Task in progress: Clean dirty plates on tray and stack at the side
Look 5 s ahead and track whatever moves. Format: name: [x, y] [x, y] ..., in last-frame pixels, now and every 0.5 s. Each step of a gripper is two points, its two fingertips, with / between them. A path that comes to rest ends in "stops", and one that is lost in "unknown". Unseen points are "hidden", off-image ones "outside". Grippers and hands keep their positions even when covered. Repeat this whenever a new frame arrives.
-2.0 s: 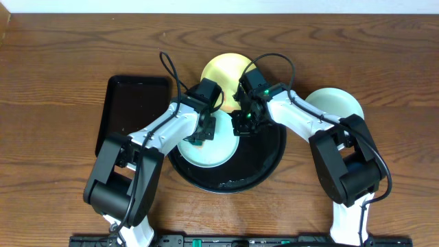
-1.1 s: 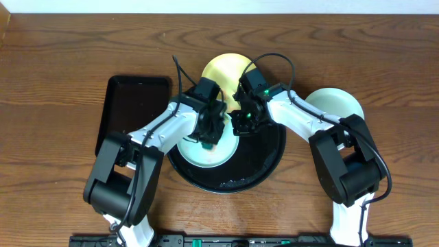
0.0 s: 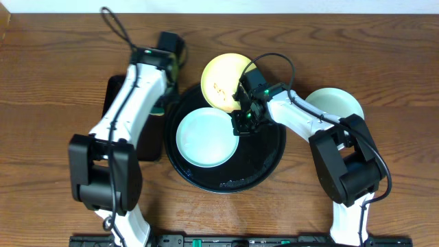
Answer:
pale green plate: [207, 137] [209, 127] [230, 92] [219, 84] [220, 83] [245, 82] [300, 73] [312, 89] [324, 105] [333, 117] [333, 117]
green and yellow sponge: [160, 105] [142, 103] stops
robot's left gripper: [152, 101]/[154, 101] [138, 99]/[140, 99] stops
robot's right gripper: [235, 133]/[235, 133] [238, 118]/[238, 118] [262, 84]/[262, 84] [249, 74]/[249, 74] [247, 74]/[247, 74] [277, 71]/[277, 71] [333, 80]/[333, 80] [335, 100]/[335, 100] [352, 115]/[357, 118] [343, 109]/[355, 116] [278, 75]/[290, 75]

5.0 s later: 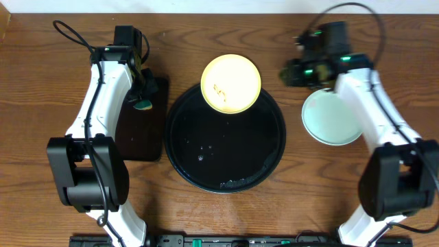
yellow plate: [230, 83] [230, 84] [227, 92] [214, 108] [206, 109] [207, 121] [207, 126] [207, 126] [206, 124] [206, 119] [212, 115]
green and yellow sponge: [143, 101] [143, 100] [143, 100] [143, 100] [144, 100] [148, 100] [167, 106] [180, 114] [180, 110] [184, 113] [193, 119]
robot's left gripper: [140, 97]/[142, 96] [141, 97]/[143, 96] [141, 97]/[143, 96] [141, 97]/[143, 96] [141, 97]/[143, 96] [144, 97]/[146, 96] [169, 105]/[171, 104] [178, 111]/[181, 110] [179, 107]/[181, 107] [181, 108]/[183, 107] [191, 117]/[193, 116]
robot's right gripper: [278, 75]/[290, 75] [251, 99]/[263, 99] [243, 114]/[251, 113] [235, 125]/[243, 123] [230, 115]/[236, 113] [234, 113]/[234, 113] [235, 113]/[235, 113] [230, 103]/[238, 100] [223, 107]/[224, 107] [239, 114]/[239, 114] [241, 113]/[241, 113]

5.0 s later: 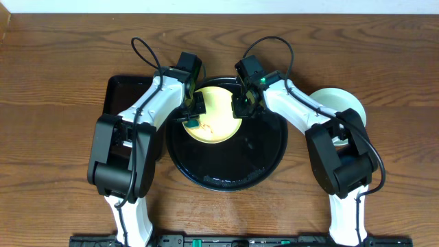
green and yellow sponge: [193, 119] [203, 118] [205, 117] [205, 123] [206, 129] [207, 130] [208, 127] [203, 123] [211, 123] [216, 123] [213, 120]
robot's left gripper: [191, 117]/[193, 116] [218, 125]/[219, 125] [203, 111]/[205, 111] [222, 113]/[224, 113] [191, 114]/[192, 114] [220, 124]/[222, 124] [199, 122]/[201, 123] [206, 119]/[208, 120] [214, 122]/[216, 122] [224, 118]/[226, 119] [213, 118]/[215, 118]

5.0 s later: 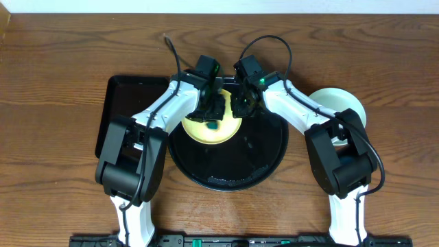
yellow plate: [212, 115] [212, 115] [212, 115] [219, 112] [231, 106] [232, 105] [247, 92] [258, 81] [274, 82] [294, 90] [310, 101]
green and yellow sponge: [213, 120] [204, 122] [204, 124] [179, 113] [156, 106] [148, 113] [145, 116] stops
robot's left gripper: [213, 118]/[215, 118] [209, 121]/[211, 121] [211, 126]/[213, 126] [177, 111]/[179, 110] [139, 95]/[141, 95] [125, 107]/[148, 101] stops
robot's right gripper: [240, 111]/[240, 111] [240, 111]/[240, 111] [240, 111]/[240, 111] [245, 114]/[245, 114] [260, 93]/[260, 93] [261, 97]/[261, 97] [280, 82]/[280, 82] [268, 73]/[268, 73] [286, 67]/[286, 67] [392, 90]/[392, 90] [377, 128]/[378, 129]

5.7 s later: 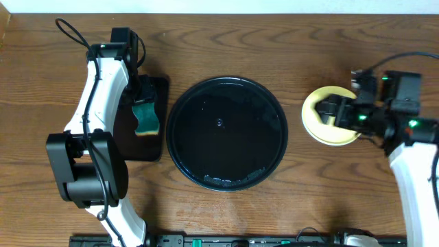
robot's left gripper: [124, 107]/[148, 101] [124, 107]/[148, 101] [124, 107]/[148, 101] [124, 107]/[148, 101] [124, 107]/[148, 101] [123, 107]/[149, 101] [93, 87]/[126, 77] [64, 129]/[97, 111] [88, 143]/[117, 128] [94, 152]/[122, 138] [94, 152]/[122, 138]
robot's right gripper: [315, 105]/[340, 111] [272, 122]/[301, 123] [292, 134]/[326, 114] [304, 150]/[340, 136] [306, 148]/[343, 135] stops

